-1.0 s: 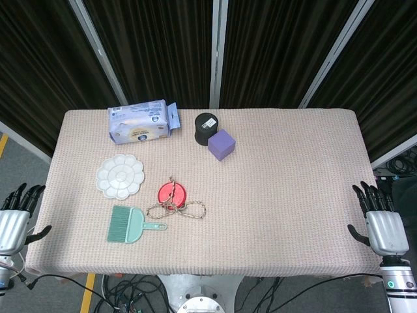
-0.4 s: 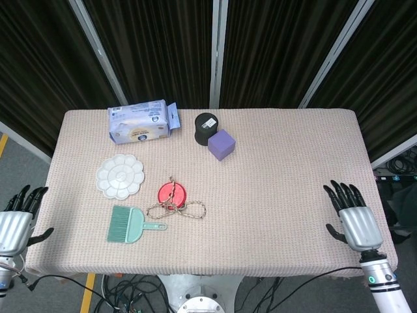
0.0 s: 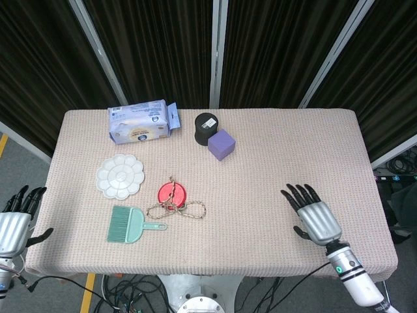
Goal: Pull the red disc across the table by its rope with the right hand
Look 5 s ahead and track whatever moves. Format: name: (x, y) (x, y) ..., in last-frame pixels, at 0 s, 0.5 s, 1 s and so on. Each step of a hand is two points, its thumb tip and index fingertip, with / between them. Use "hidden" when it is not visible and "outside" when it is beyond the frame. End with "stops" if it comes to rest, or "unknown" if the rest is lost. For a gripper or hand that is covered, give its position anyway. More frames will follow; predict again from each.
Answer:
braided beige rope: (176, 206) (176, 206) (176, 206) (176, 206) (176, 206) (176, 206) (176, 206) (176, 206) (178, 204) (193, 200) (222, 190)
left robot hand: (53, 229)/(46, 188) (51, 232)/(44, 191) (49, 233)/(42, 192) (46, 233)/(38, 193) (44, 233)/(36, 193) (43, 234)/(34, 194) (41, 234)/(32, 194) (41, 234)/(31, 194) (42, 233)/(31, 193) (43, 232)/(33, 192) (46, 231)/(38, 190)
right robot hand: (294, 227)/(281, 190) (234, 223)/(213, 193) (211, 223)/(187, 197) (207, 222)/(189, 204) (204, 218)/(190, 205) (202, 216)/(191, 207) (200, 216)/(191, 209) (199, 214)/(194, 209) (201, 209)/(197, 203) (221, 197)/(217, 190) (259, 188)/(256, 182)

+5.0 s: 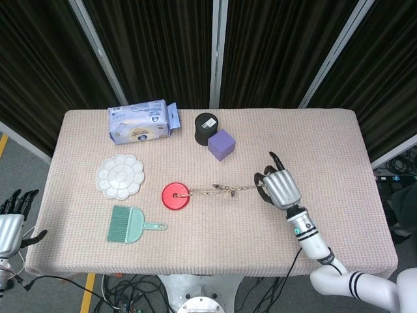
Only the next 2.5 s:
red disc: (175, 196) (205, 192) (236, 190) (265, 188) (279, 188) (279, 188)
braided beige rope: (222, 190) (257, 186) (289, 183) (321, 182) (326, 185) (287, 194)
left robot hand: (46, 231)/(38, 190) (50, 230)/(43, 189) (51, 230)/(45, 189) (53, 230)/(48, 189) (53, 230)/(47, 189) (50, 231)/(44, 190)
right robot hand: (259, 188)/(256, 182) (293, 181)/(291, 175) (326, 176)/(325, 171) (358, 172)/(358, 166) (354, 171)/(354, 165) (288, 177)/(286, 170)

